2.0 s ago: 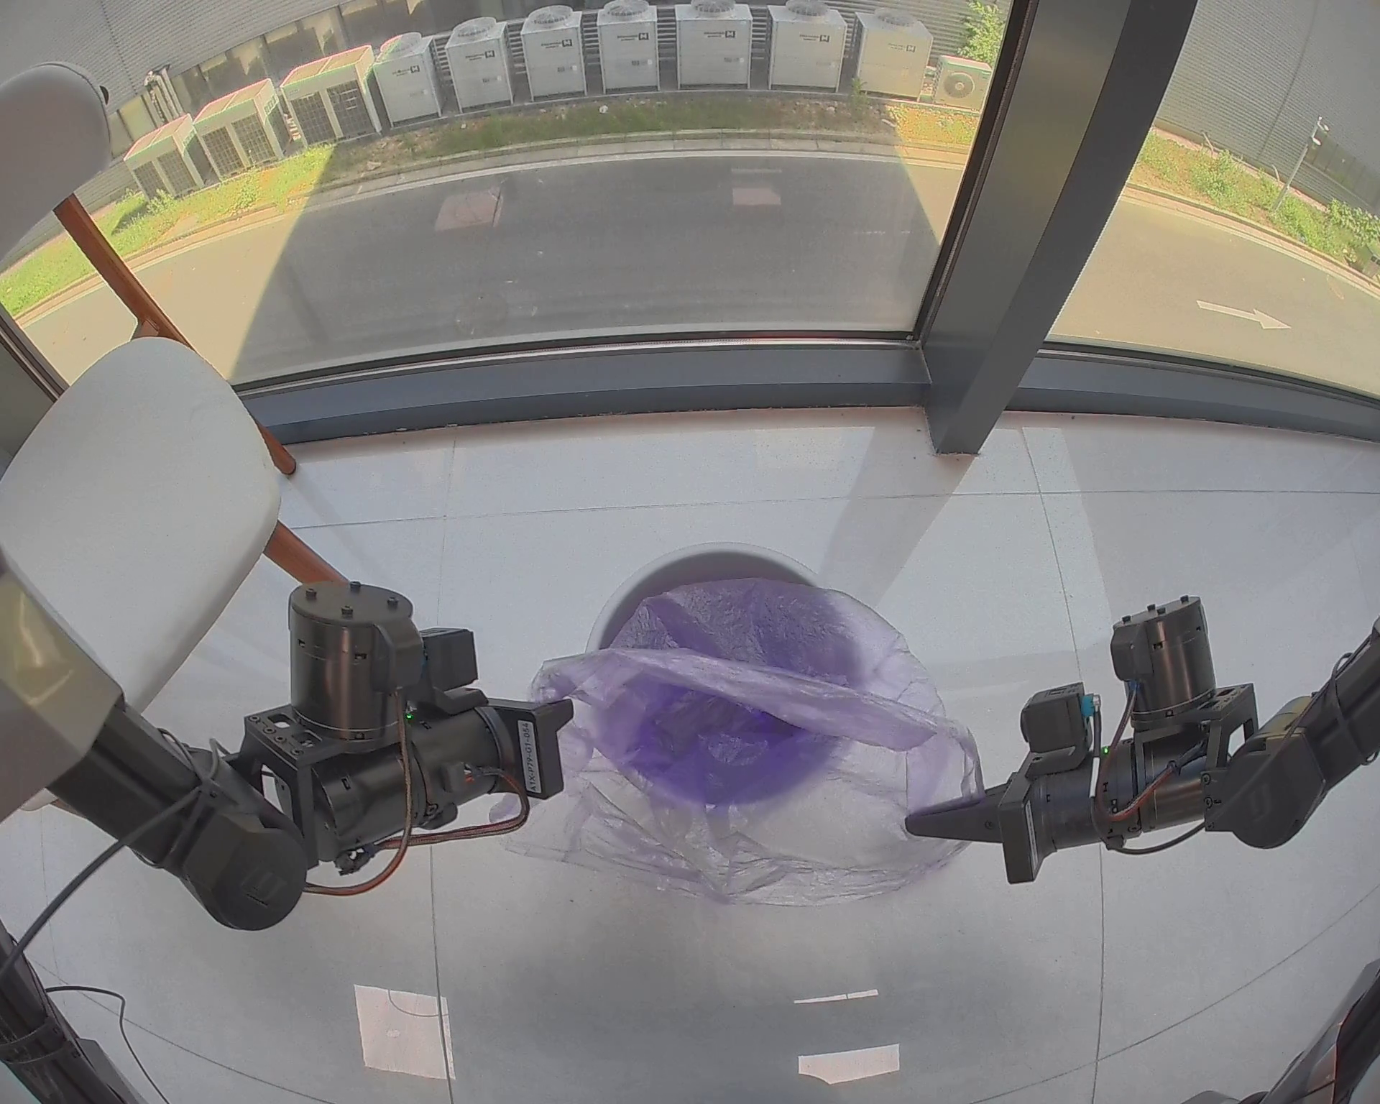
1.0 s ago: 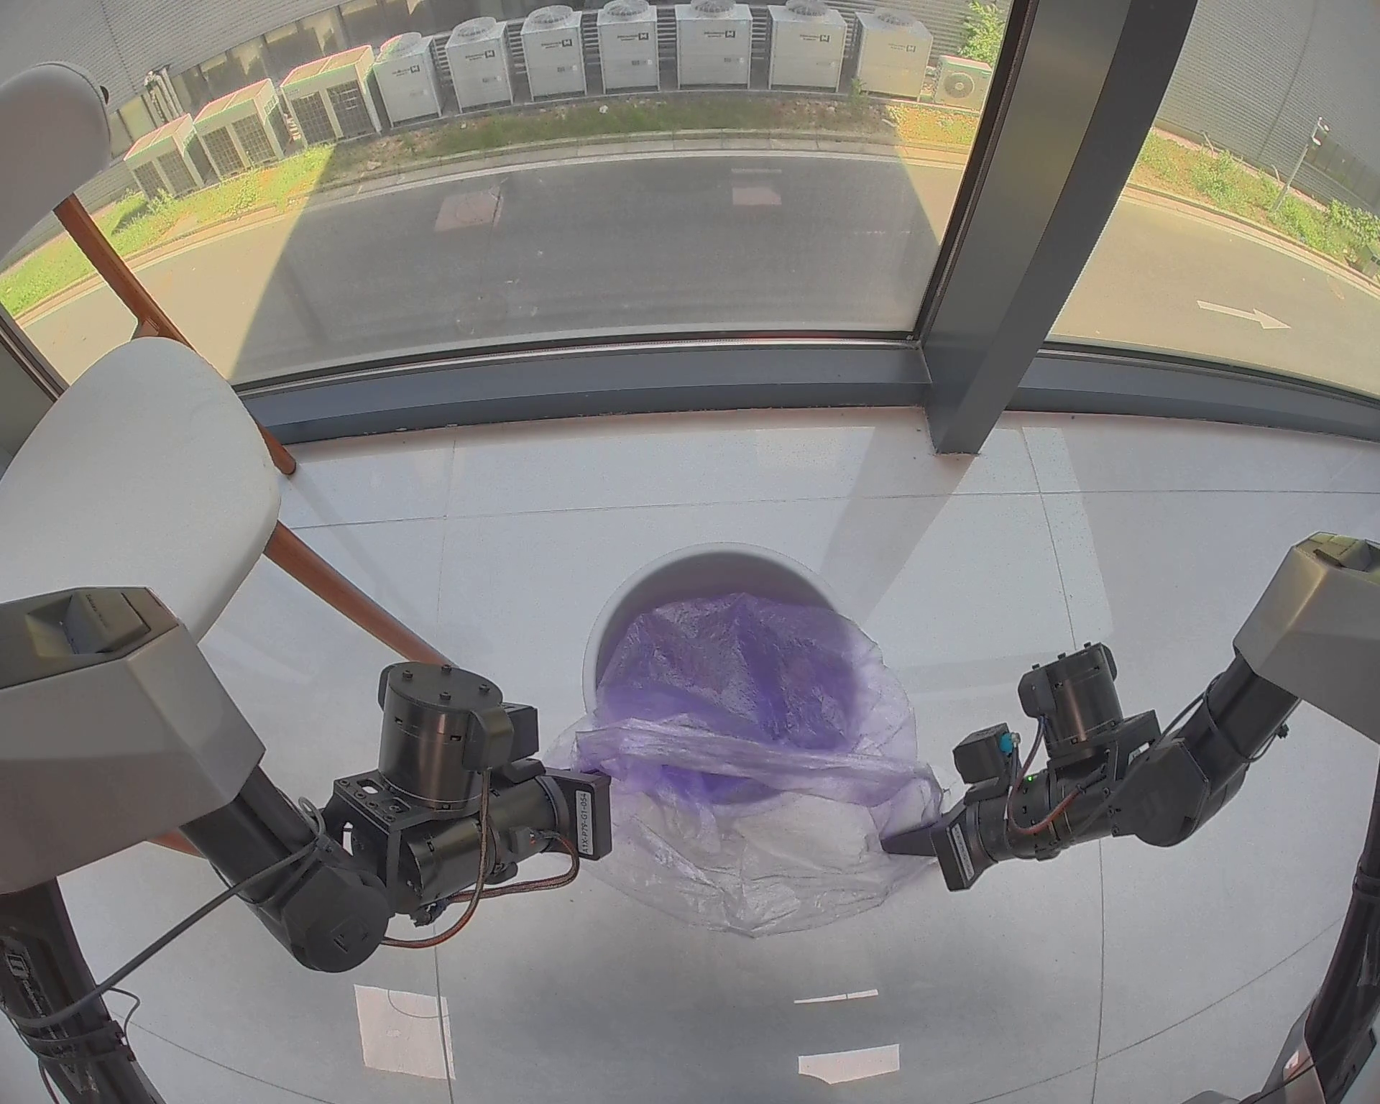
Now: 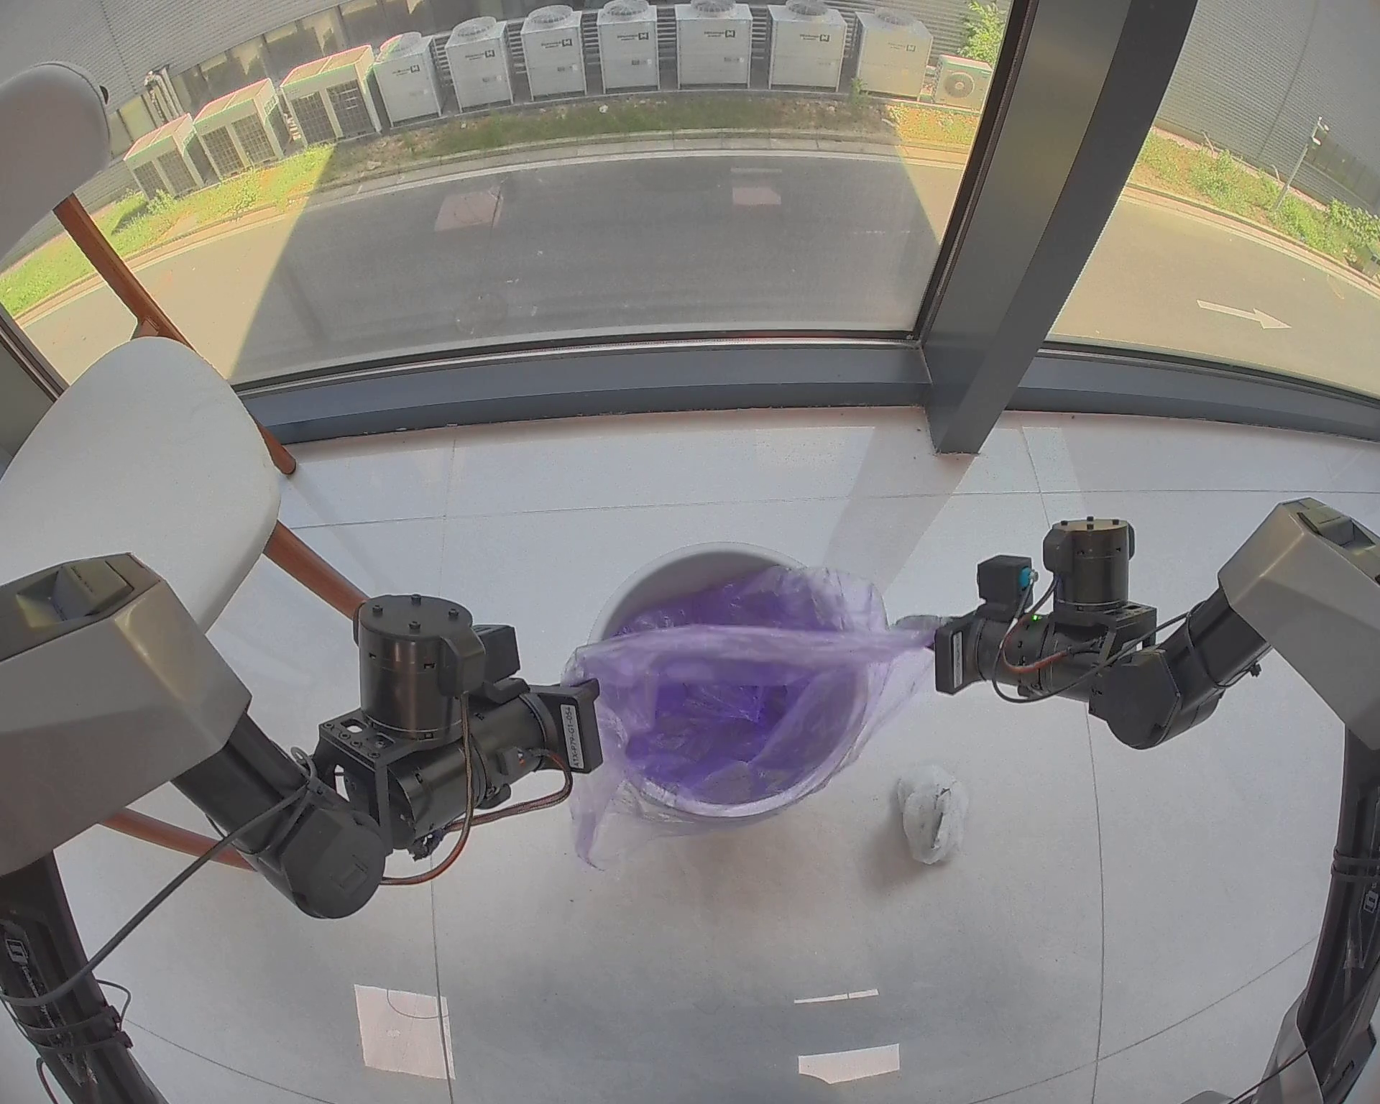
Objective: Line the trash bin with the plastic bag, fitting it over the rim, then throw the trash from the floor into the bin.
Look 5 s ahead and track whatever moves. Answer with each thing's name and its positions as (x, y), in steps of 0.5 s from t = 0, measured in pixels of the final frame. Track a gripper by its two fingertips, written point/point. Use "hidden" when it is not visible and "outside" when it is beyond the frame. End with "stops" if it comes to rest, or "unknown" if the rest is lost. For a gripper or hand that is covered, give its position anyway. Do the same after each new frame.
purple plastic bag: (737, 701) (727, 690) (716, 679) (713, 675) (720, 681) (725, 687) (719, 693) stops
robot's left gripper: (582, 685)/(588, 685) (549, 622)/(556, 622) (506, 619)/(512, 619) (512, 624)/(518, 623) (520, 633)/(526, 633) (540, 668)/(546, 668) (510, 710)/(516, 711) (501, 745)/(508, 748) (442, 707)/(536, 759) (428, 693)/(523, 744) (521, 810)/(627, 856)
robot's right gripper: (902, 627)/(905, 625) (894, 557)/(897, 556) (851, 536)/(855, 535) (821, 483)/(883, 489) (868, 575)/(936, 593) (892, 604)/(963, 622) (884, 624)/(956, 640) (887, 610)/(958, 624) (865, 626)/(939, 637) (789, 645)/(865, 669) (755, 648)/(790, 662)

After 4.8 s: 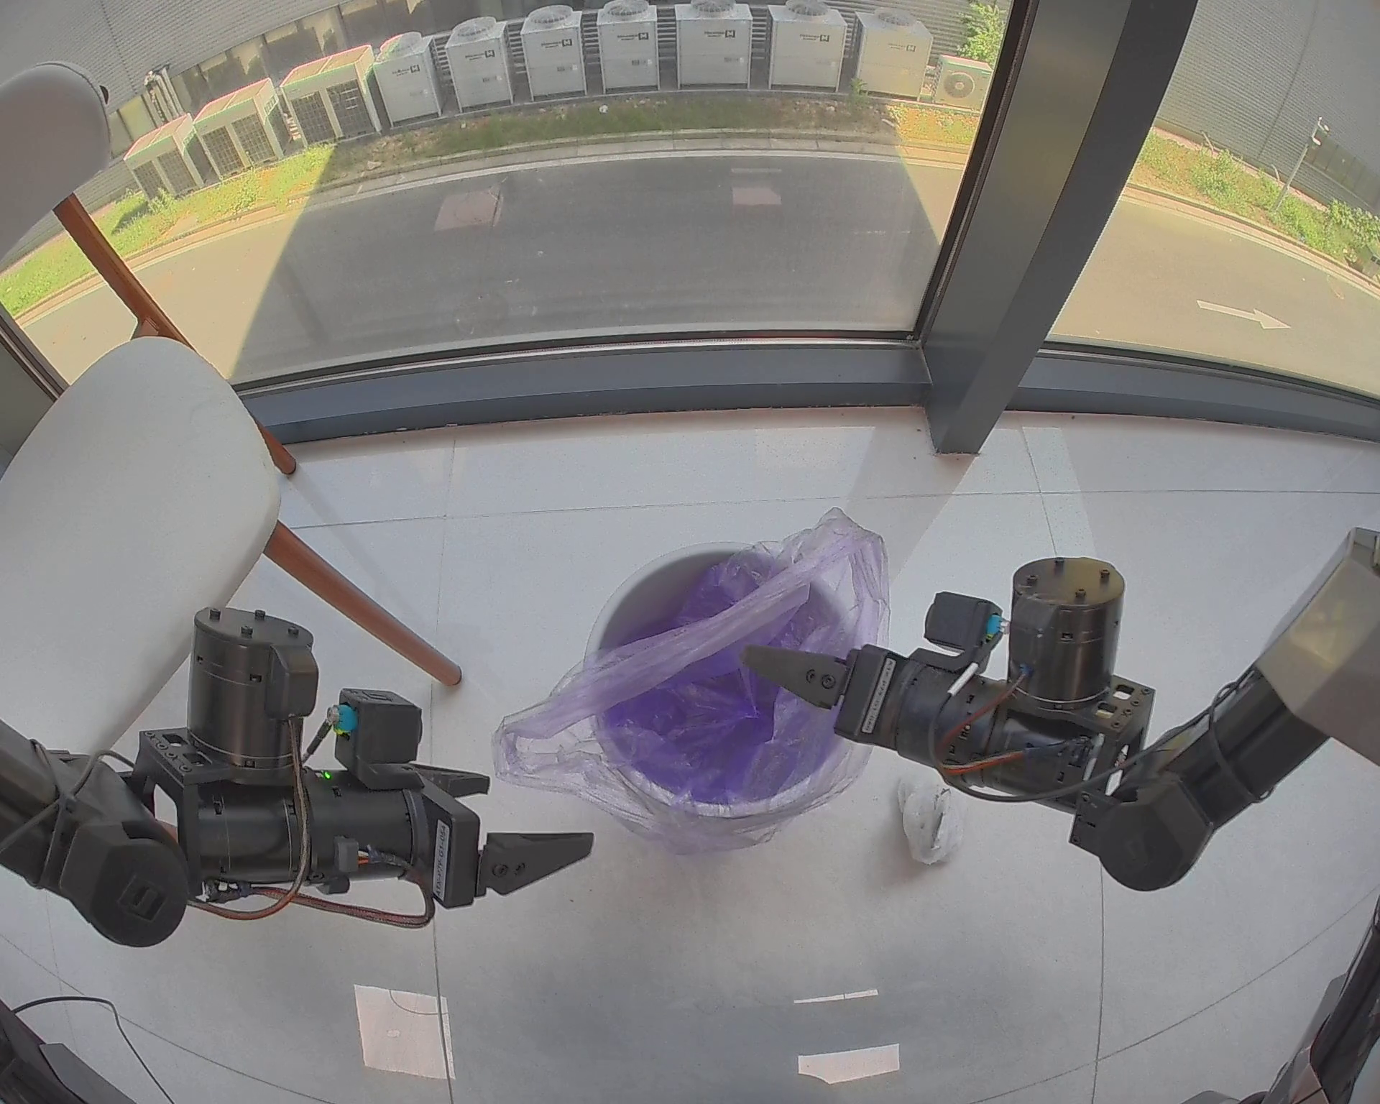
purple plastic bag: (718, 697) (715, 691) (712, 685) (709, 679) (709, 688) (712, 689) (714, 690) (714, 675) (714, 656) (716, 662) (720, 666)
robot's left gripper: (483, 783)/(584, 837) (615, 838)/(661, 851) (679, 728)/(685, 727) (614, 582)/(619, 579) (608, 534)/(613, 532) (674, 712)/(680, 711) (602, 729)/(608, 729) (583, 613)/(588, 611) (540, 568)/(546, 567) (544, 596)/(549, 595) (542, 536)/(547, 534)
robot's right gripper: (748, 653)/(827, 680) (748, 633)/(752, 635) (743, 490)/(747, 492) (747, 467)/(751, 469) (752, 529)/(756, 532) (766, 600)/(770, 602) (818, 598)/(822, 600) (857, 542)/(860, 544) (849, 490)/(852, 492) (859, 509)/(862, 511) (854, 524)/(857, 526)

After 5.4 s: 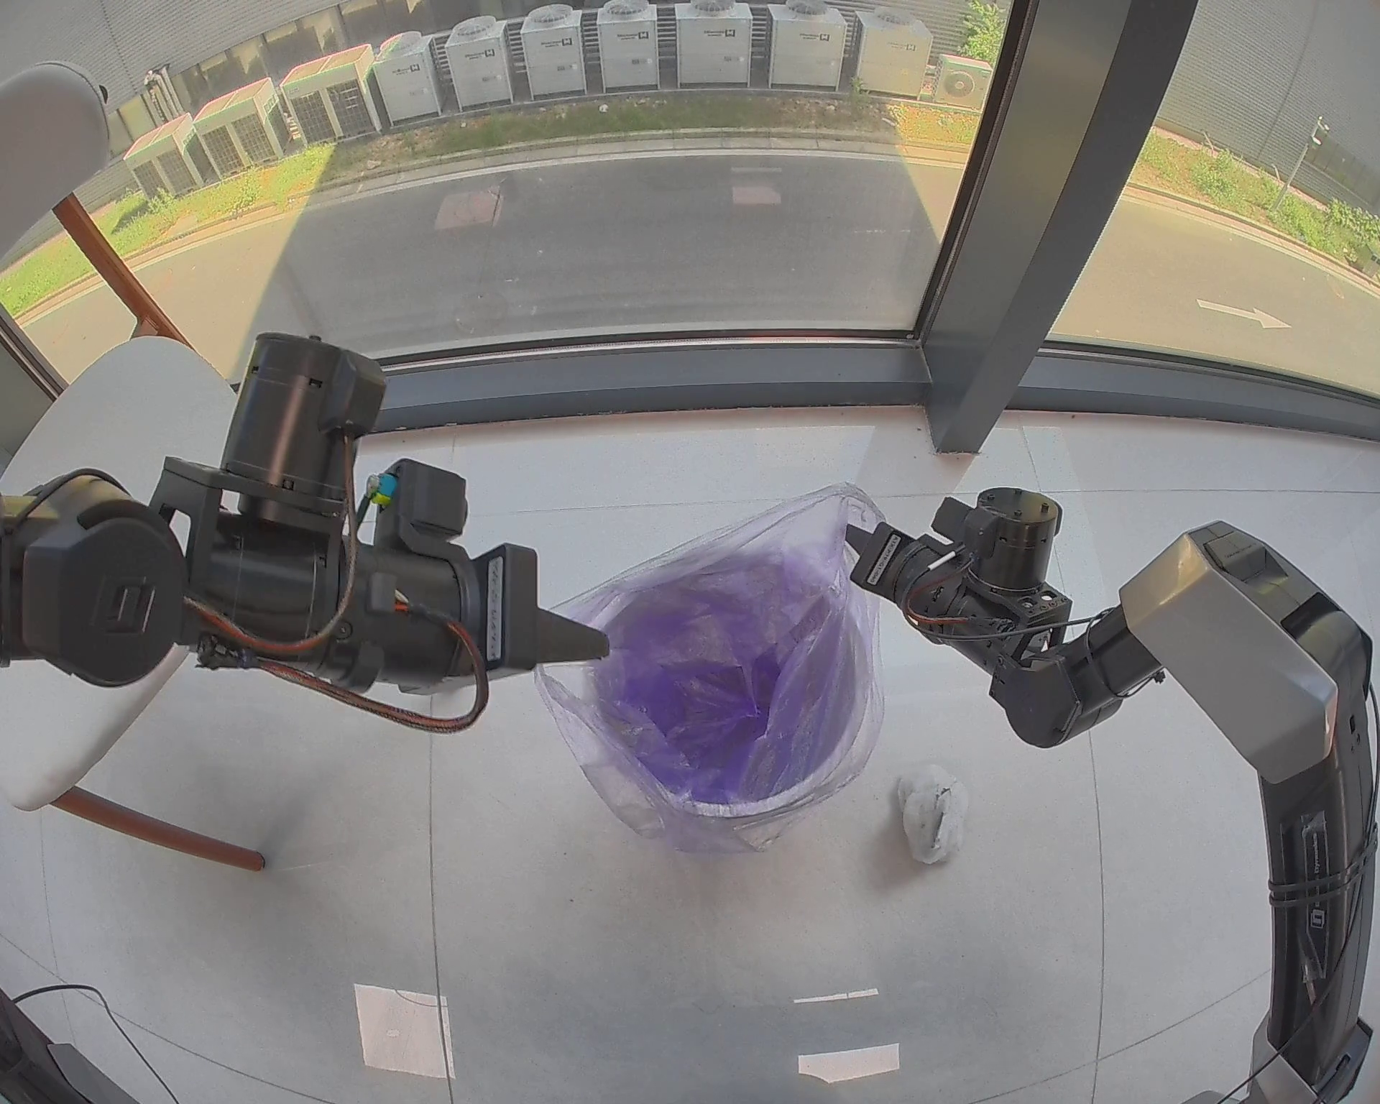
robot's left gripper: (595, 648)/(601, 647) (644, 694)/(649, 695) (650, 635)/(656, 635) (630, 600)/(634, 599) (575, 580)/(579, 579) (563, 596)/(568, 595) (571, 616)/(575, 615) (571, 640)/(575, 639) (538, 601)/(543, 599) (537, 682)/(553, 668) (616, 778)/(737, 707)
robot's right gripper: (846, 531)/(850, 532) (844, 528)/(847, 529) (846, 538)/(849, 539) (853, 527)/(856, 529) (862, 536)/(865, 538) (864, 562)/(867, 563) (861, 582)/(864, 583) (855, 600)/(858, 601) (865, 603)/(868, 605) (878, 609)/(881, 610) (871, 615)/(874, 616)

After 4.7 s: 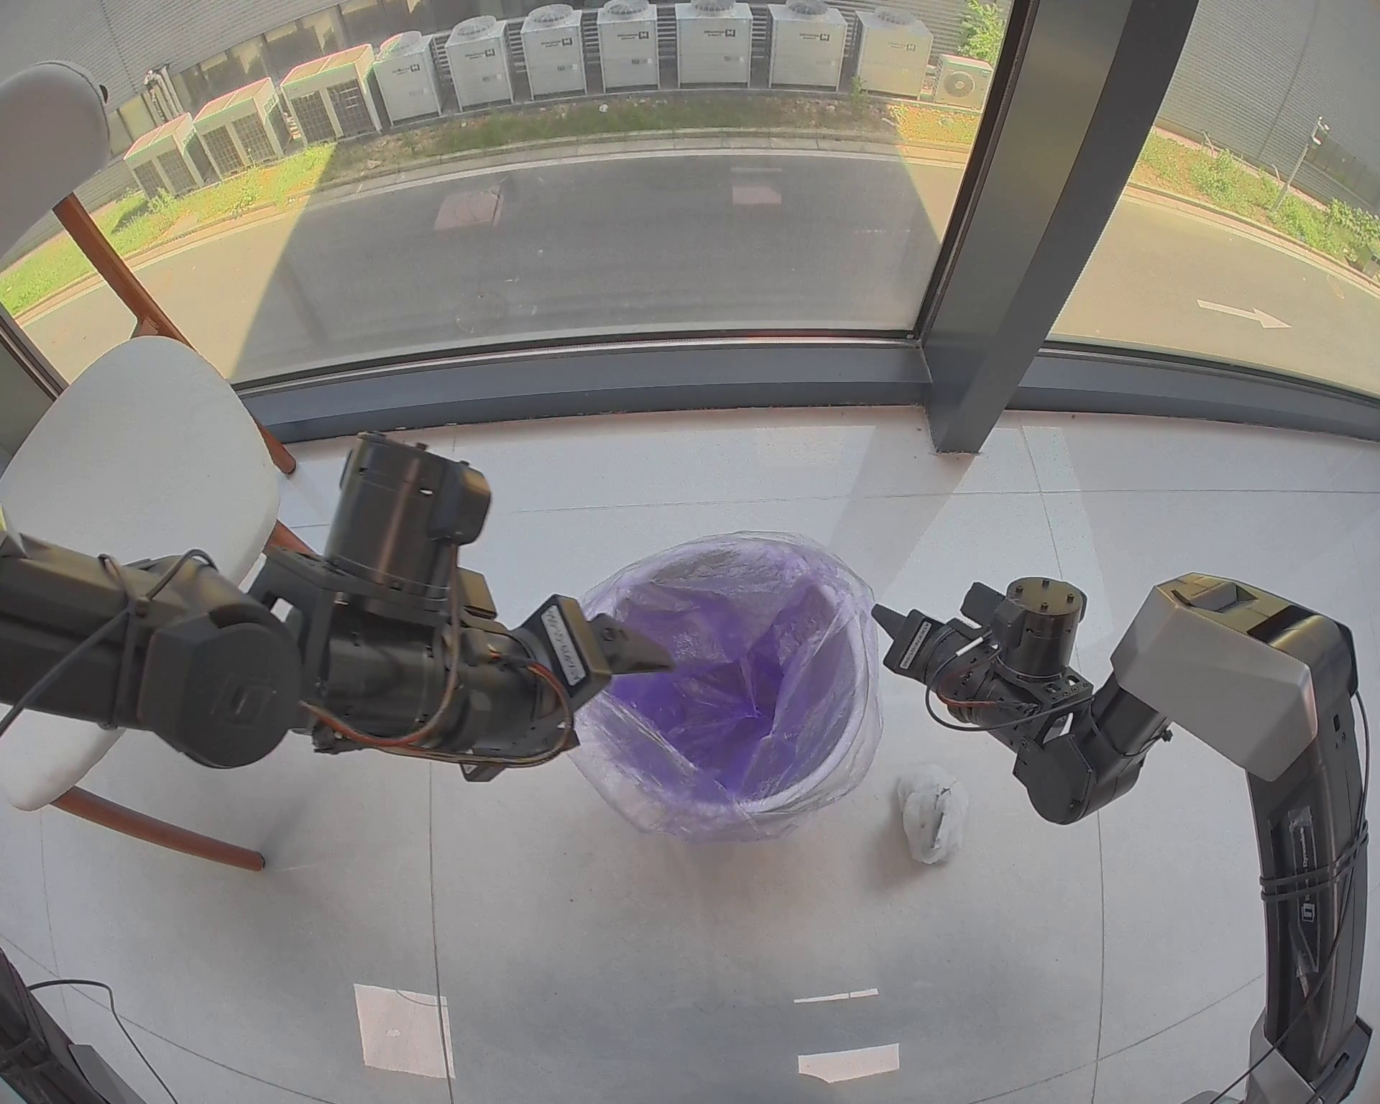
robot's left gripper: (572, 737)/(664, 665) (643, 782)/(761, 718) (681, 764)/(701, 754) (655, 735)/(661, 732) (623, 734)/(678, 705) (560, 828)/(685, 792) (544, 899)/(675, 877) (444, 943)/(614, 924) (634, 795)/(762, 717) (618, 779)/(730, 712) (627, 776)/(736, 712)

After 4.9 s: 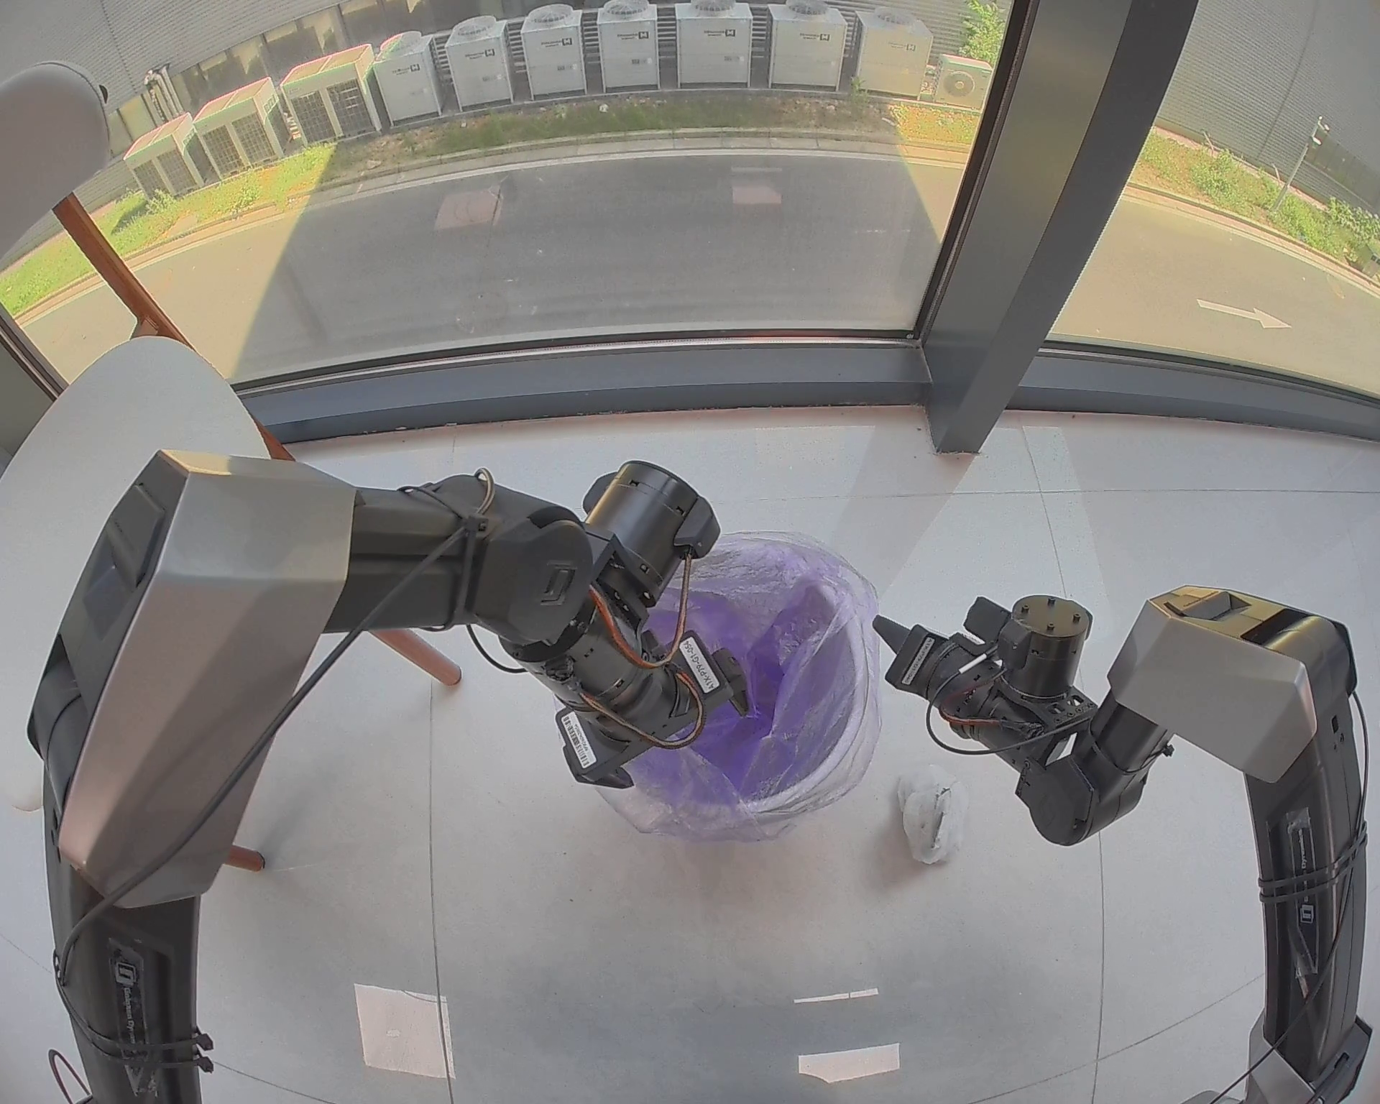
purple plastic bag: (718, 683) (714, 688) (712, 691) (716, 685) (715, 687) (707, 699) (702, 694) (697, 694) (695, 657) (694, 610) (692, 563)
crumpled white trash: (931, 815) (931, 815) (931, 815) (931, 815) (931, 815) (931, 815) (931, 815) (931, 815) (930, 786) (927, 750) (925, 714)
robot's left gripper: (627, 778)/(736, 712) (629, 770)/(734, 706) (630, 779)/(730, 719) (676, 755)/(681, 752) (624, 797)/(630, 794) (594, 860)/(600, 857) (558, 828)/(563, 826) (483, 860)/(589, 805) (368, 871)/(490, 807) (373, 798)/(467, 713) (365, 719)/(459, 643)
robot's right gripper: (879, 623)/(882, 624) (882, 622)/(885, 623) (886, 620)/(889, 621) (893, 619)/(896, 620) (897, 619)/(900, 621) (907, 596)/(909, 597) (950, 548)/(953, 549) (1055, 562)/(1057, 564) (1155, 639)/(1158, 641) (1156, 684)/(1159, 685) (1015, 706)/(1018, 707)

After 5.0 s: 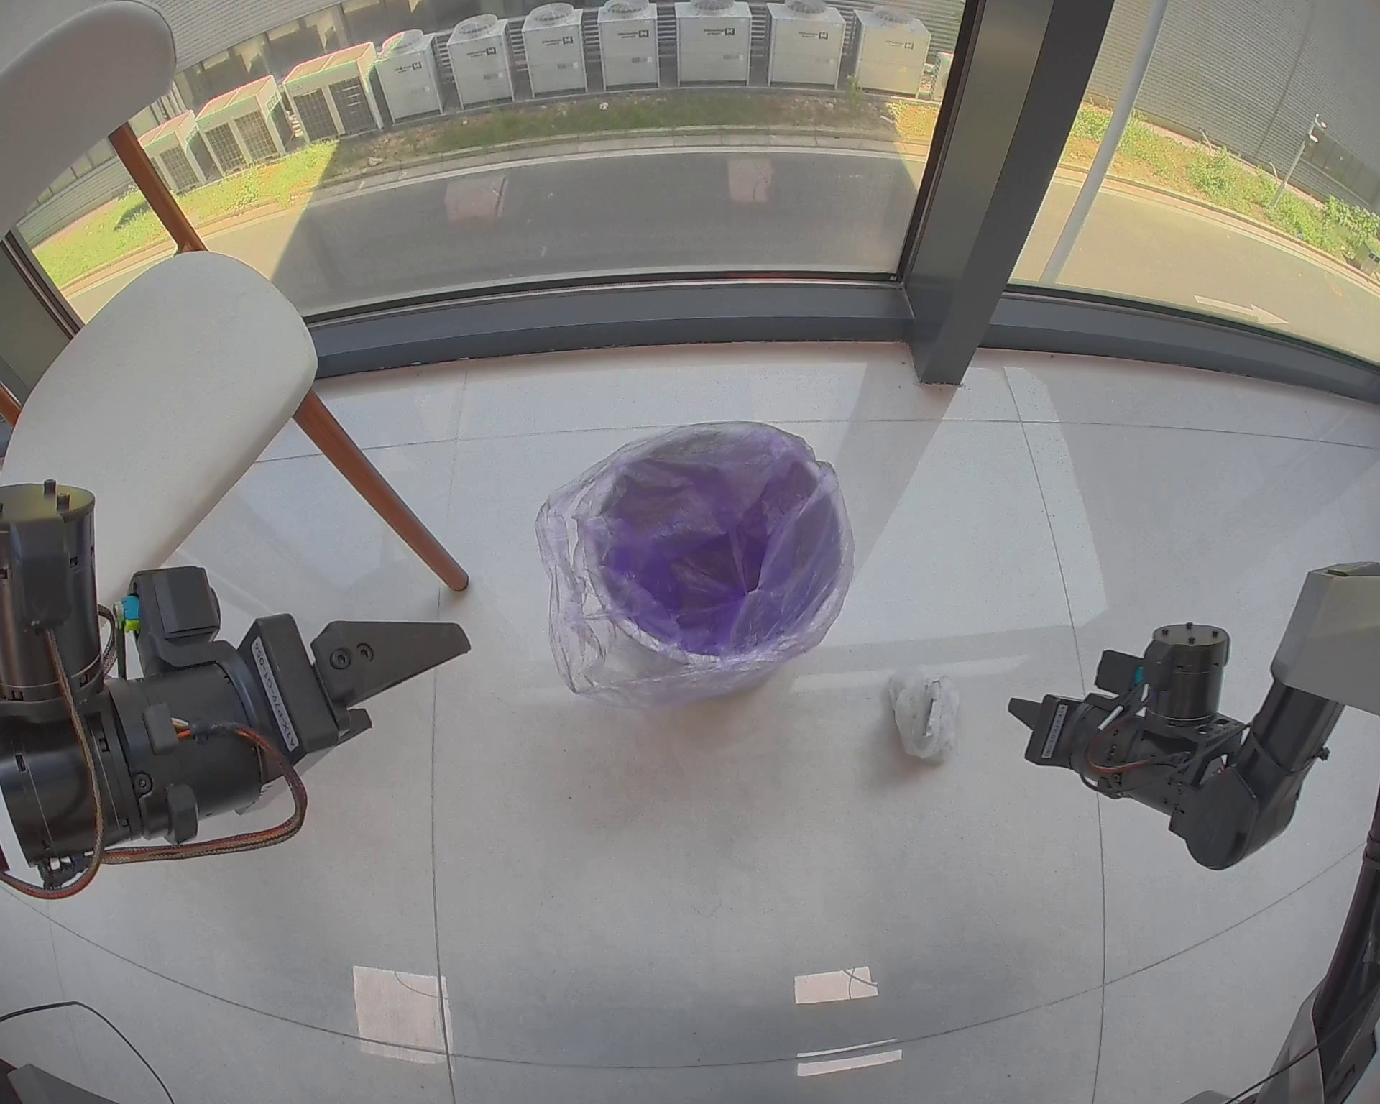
purple plastic bag: (692, 563) (692, 597) (692, 631) (692, 642) (692, 643) (692, 643) (692, 643) (692, 643) (692, 607) (692, 574) (692, 596)
crumpled white trash: (925, 714) (926, 741) (927, 769) (927, 778) (927, 778) (929, 784) (899, 737) (873, 690) (872, 663) (868, 637) (871, 654)
robot's left gripper: (365, 719)/(459, 643) (341, 691)/(443, 635) (342, 653)/(443, 594) (350, 665)/(453, 612) (362, 668)/(471, 624) (362, 668)/(471, 623) (362, 667)/(471, 622) (362, 659)/(470, 612) (371, 642)/(472, 592) (359, 608)/(456, 552) (333, 599)/(425, 539)
robot's right gripper: (1015, 706)/(1018, 707) (933, 731)/(936, 732) (920, 744)/(967, 748) (903, 746)/(981, 752) (911, 749)/(973, 753) (942, 763)/(946, 763) (972, 692)/(976, 692) (988, 657)/(1006, 660) (905, 659)/(989, 679) (881, 643)/(962, 659) (895, 770)/(971, 764)

